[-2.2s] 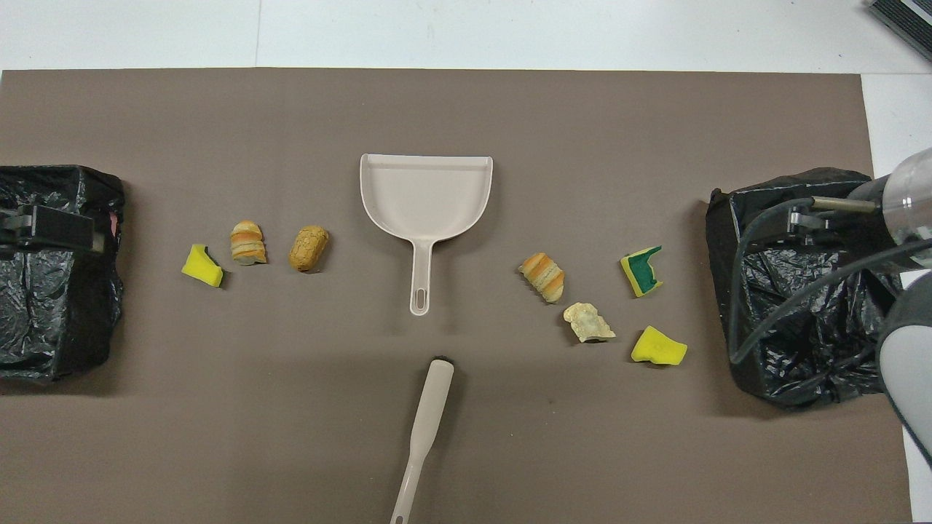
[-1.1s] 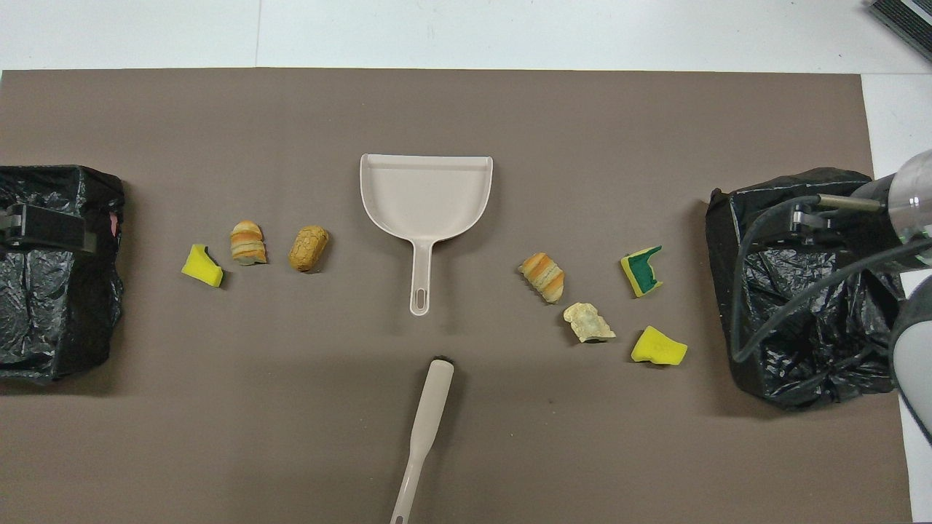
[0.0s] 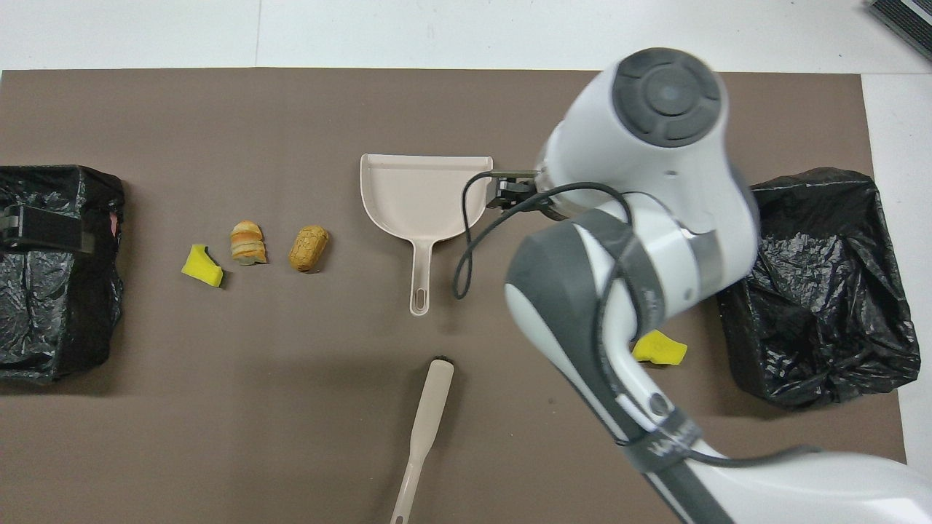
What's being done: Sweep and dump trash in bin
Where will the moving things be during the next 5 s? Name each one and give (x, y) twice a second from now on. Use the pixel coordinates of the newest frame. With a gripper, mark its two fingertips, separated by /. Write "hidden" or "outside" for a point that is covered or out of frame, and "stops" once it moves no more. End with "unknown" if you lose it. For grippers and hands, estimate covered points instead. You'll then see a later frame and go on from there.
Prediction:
beige dustpan: (425, 213) (425, 213) (425, 213) (425, 213) (425, 213) (425, 213) (424, 211) (429, 194) (446, 175) (456, 187) (453, 213)
robot's left gripper: (84, 245)/outside (84, 255)/outside (63, 258)/outside (76, 261)/outside (88, 294)/(8, 299) (91, 310)/(11, 313) (100, 313)/(21, 315) (124, 324)/(46, 320) (263, 428)/(197, 399) (400, 463)/(339, 441) (444, 480)/(390, 463)
robot's right gripper: (577, 212)/(511, 207) (475, 225)/(418, 221) (445, 253)/(391, 253) (445, 254)/(392, 255) (444, 261)/(391, 262) (446, 267)/(395, 268) (434, 268)/(408, 269) (439, 255)/(421, 255) (490, 209)/(473, 217) (517, 204)/(507, 219) (519, 207)/(518, 226)

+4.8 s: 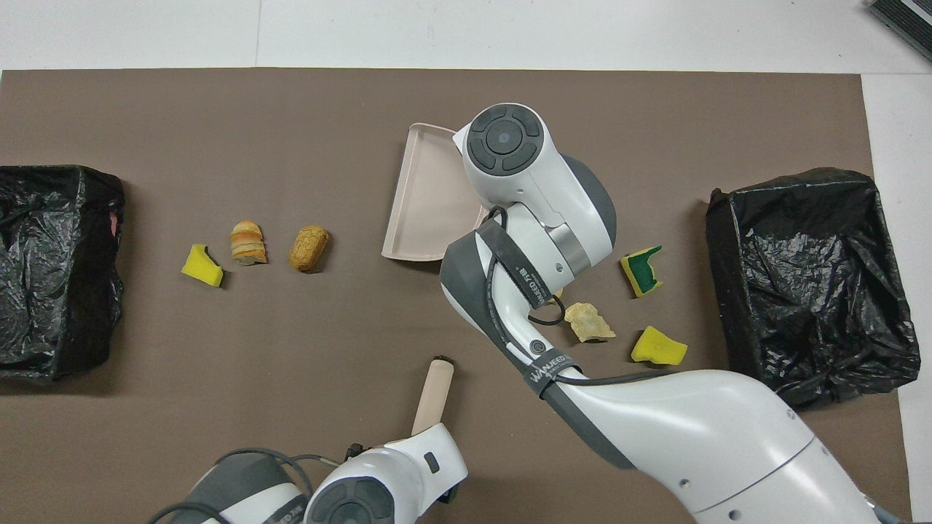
beige dustpan: (454, 202) (450, 229) (447, 240) (447, 249) stops
beige hand brush: (424, 437) (424, 437) (424, 437) (379, 440) (241, 396) (133, 326) (128, 310) (175, 296) (244, 288) (326, 294) (357, 301)
small yellow sponge piece: (202, 265) (202, 265) (202, 265) (202, 265) (202, 265) (202, 265) (202, 265) (219, 263) (278, 257) (364, 262) (420, 268)
striped croissant piece: (248, 243) (248, 243) (248, 243) (248, 243) (248, 243) (248, 243) (248, 243) (253, 242) (292, 234) (369, 234) (420, 239)
brown bread roll: (309, 247) (309, 247) (309, 247) (309, 247) (309, 247) (309, 247) (309, 247) (309, 247) (331, 248) (396, 245) (453, 234)
robot's left gripper: (435, 472)/(378, 454) (443, 491)/(390, 474) (418, 498)/(397, 491) (380, 501)/(364, 496) (243, 473)/(225, 472) (130, 379)/(112, 383) (138, 363)/(121, 367) (177, 343)/(162, 346) (251, 330)/(237, 332) (336, 344)/(322, 344) (377, 350)/(362, 349)
robot's right gripper: (519, 201)/(515, 219) (515, 209)/(516, 227) (513, 216)/(515, 235) (512, 223)/(514, 241) (504, 231)/(507, 249) stops

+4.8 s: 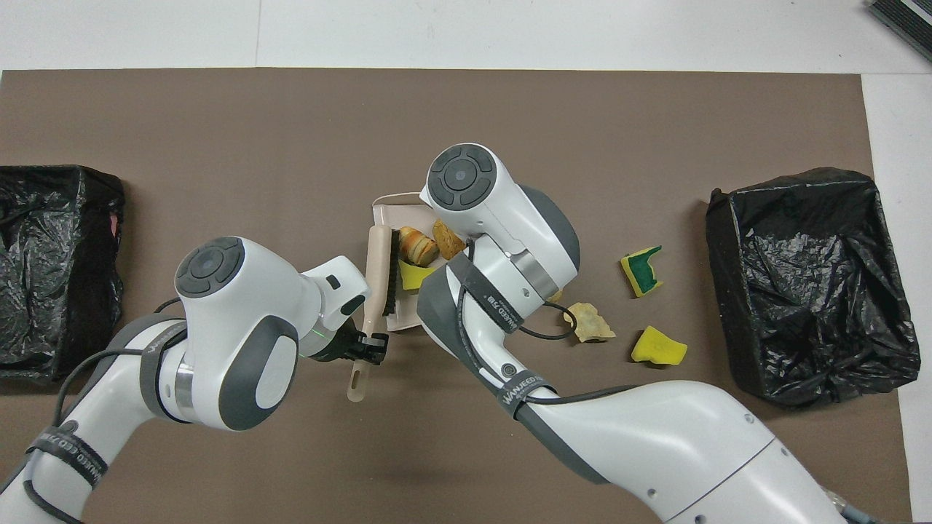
beige dustpan: (438, 258) (447, 242) (502, 218) (630, 202) (805, 222) (861, 258) (875, 275) (895, 273) (893, 257) (843, 229) (670, 173)
beige hand brush: (373, 306) (334, 293) (326, 328) (359, 375) (376, 398) (378, 405) stops
small yellow sponge piece: (417, 274) (426, 260) (486, 239) (611, 227) (784, 248) (840, 280) (832, 299) (800, 316) (789, 325) (789, 325) hidden
striped croissant piece: (417, 246) (425, 229) (482, 203) (603, 188) (776, 208) (830, 242) (808, 264) (768, 275) (757, 279) stops
brown bread roll: (449, 240) (461, 225) (523, 200) (651, 183) (825, 203) (883, 236) (858, 256) (827, 263) hidden hidden hidden
robot's left gripper: (375, 356)/(361, 355) (361, 346)/(345, 348) (322, 378)/(305, 381) (386, 429)/(370, 431) (387, 445)/(371, 446) (391, 450)/(374, 451) (403, 439)/(347, 446) (385, 408)/(327, 420) (335, 349)/(277, 364) (193, 311)/(128, 323) (112, 271)/(35, 282)
robot's right gripper: (504, 233)/(506, 250) (507, 227)/(510, 245) (568, 197)/(570, 217) (709, 181)/(711, 203) (904, 200)/(906, 222) outside outside outside outside outside (764, 200)/(752, 222)

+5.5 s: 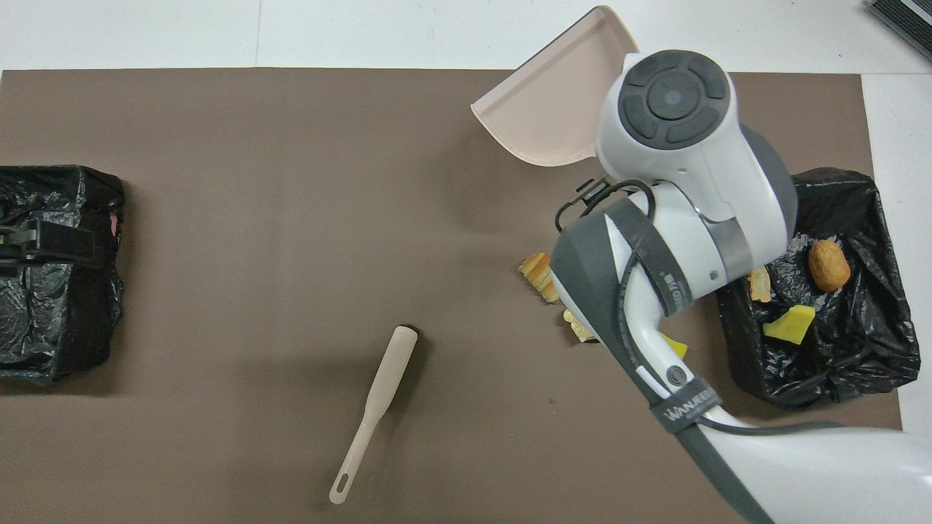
beige dustpan: (571, 102) (505, 117) (439, 142) (410, 165) (404, 177) (396, 188) (393, 196) stops
robot's left gripper: (93, 257)/(11, 267) (80, 273)/outside (73, 277)/outside stops
robot's right gripper: (638, 169)/(619, 183) (519, 182)/(499, 186) (449, 212)/(430, 214) (426, 232)/(408, 233) (422, 237)/(404, 238) (412, 247)/(392, 248) (409, 246)/(376, 246) (397, 320)/(346, 308) (379, 416)/(326, 392) (389, 446)/(350, 418) (385, 459)/(348, 433)

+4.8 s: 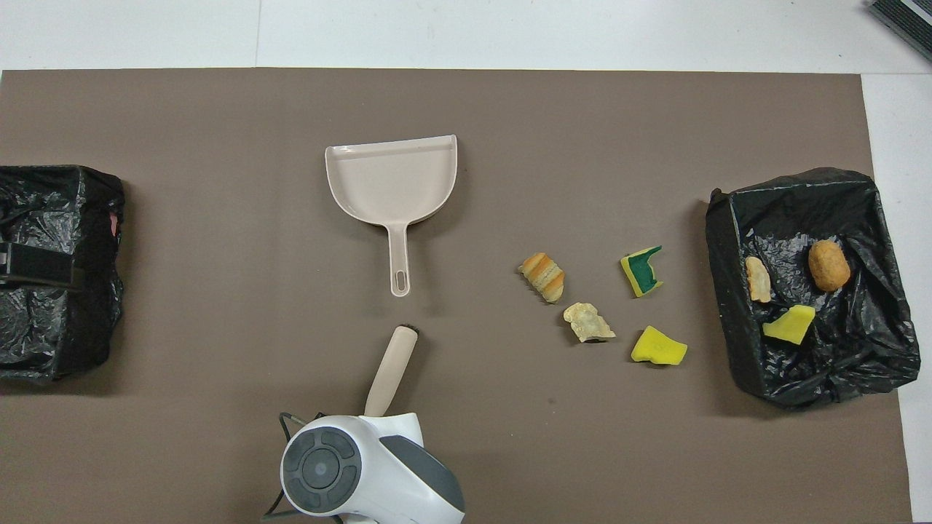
beige dustpan: (393, 196) (393, 196) (393, 196) (393, 196) (393, 196) (393, 196) (393, 196) (393, 196) (393, 195) (389, 185) (359, 226)
beige hand brush: (377, 409) (380, 411) (385, 414) (401, 410) (478, 396) (619, 399) (658, 398) (639, 382) (599, 325) (586, 256) (602, 243)
striped croissant piece: (542, 277) (542, 277) (542, 277) (542, 277) (542, 277) (542, 277) (542, 277) (541, 277) (535, 275) (515, 266) (515, 266)
pale crumpled scrap: (588, 322) (588, 322) (588, 322) (588, 322) (588, 322) (588, 322) (588, 322) (585, 320) (565, 309) (550, 294) (550, 294)
green and yellow sponge piece: (641, 271) (641, 271) (641, 271) (641, 271) (641, 271) (641, 271) (641, 271) (640, 268) (635, 250) hidden hidden
yellow sponge piece: (658, 346) (658, 346) (658, 346) (658, 346) (658, 346) hidden (658, 346) (640, 331) (606, 281) (574, 229) (574, 229)
robot's left gripper: (73, 280)/outside (73, 280)/outside (74, 280)/outside (82, 277)/outside (200, 209)/(125, 223) (361, 201)/(302, 210) (418, 244)/(364, 248) (423, 257)/(372, 260) (402, 256)/(384, 256) (359, 257)/(342, 249) (251, 291)/(238, 274)
robot's right gripper: (386, 457)/(348, 430) (384, 462)/(352, 438) (373, 454)/(361, 445) (392, 448)/(379, 439) (511, 441)/(498, 429) (630, 463)/(615, 450) (651, 462)/(637, 451) (606, 409)/(594, 399) (560, 330)/(548, 321) (569, 296)/(557, 286) (603, 281)/(587, 274)

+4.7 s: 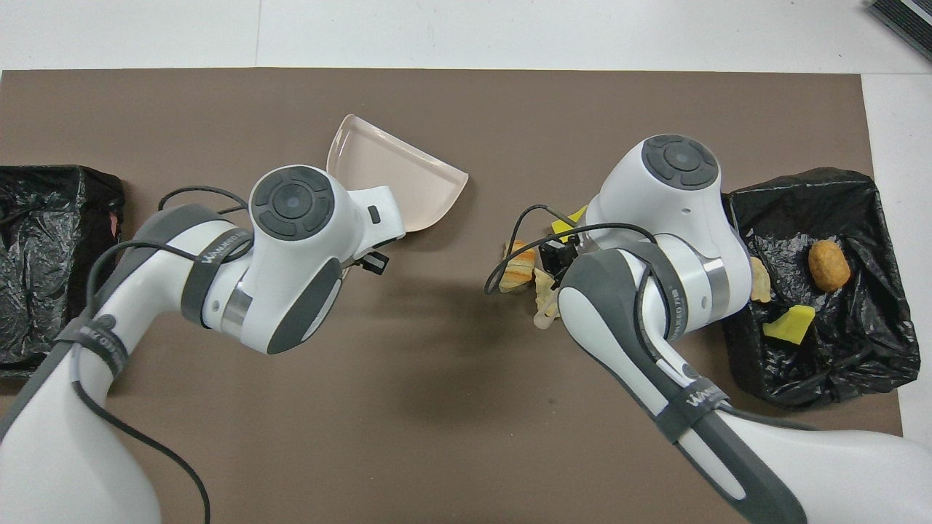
beige dustpan: (386, 186) (336, 259) (342, 282) (352, 286) (360, 292) (378, 301) (399, 309) (401, 309) (402, 310) (402, 310) (409, 315)
beige hand brush: (590, 252) (612, 236) (661, 210) (653, 222) (601, 246) (592, 258) (609, 267) (547, 285) (491, 302) (459, 317) (499, 317)
striped croissant piece: (515, 266) (515, 266) (515, 266) (515, 266) (515, 266) (502, 278) (482, 296) (477, 300) (462, 314) (432, 343) (439, 353)
pale crumpled scrap: (550, 294) (550, 294) (550, 294) (550, 294) hidden hidden (549, 294) hidden hidden hidden (511, 311)
green and yellow sponge piece: hidden hidden (668, 202) hidden hidden hidden (541, 236) (490, 239) (443, 248) (412, 268) (411, 282)
yellow sponge piece: (574, 229) (574, 229) (574, 229) (574, 229) (554, 232) (527, 242) (501, 255) (463, 267) (424, 288) (392, 323) (399, 329)
robot's left gripper: (312, 260)/(296, 248) (247, 324)/(237, 307) (273, 333)/(264, 316) (277, 334)/(268, 316) (292, 343)/(283, 326) (312, 346)/(304, 329) (325, 354)/(317, 336) (328, 356)/(320, 339) (328, 357)/(320, 339) (328, 357)/(320, 340) (339, 363)/(332, 346)
robot's right gripper: (589, 290)/(575, 281) (620, 273)/(603, 269) (700, 235)/(683, 236) (692, 250)/(676, 252) (600, 283)/(585, 288) (593, 286)/(576, 290) (636, 297)/(620, 300) (589, 315)/(574, 320) (495, 346)/(480, 350) (476, 369)/(460, 373) (559, 342)/(543, 345)

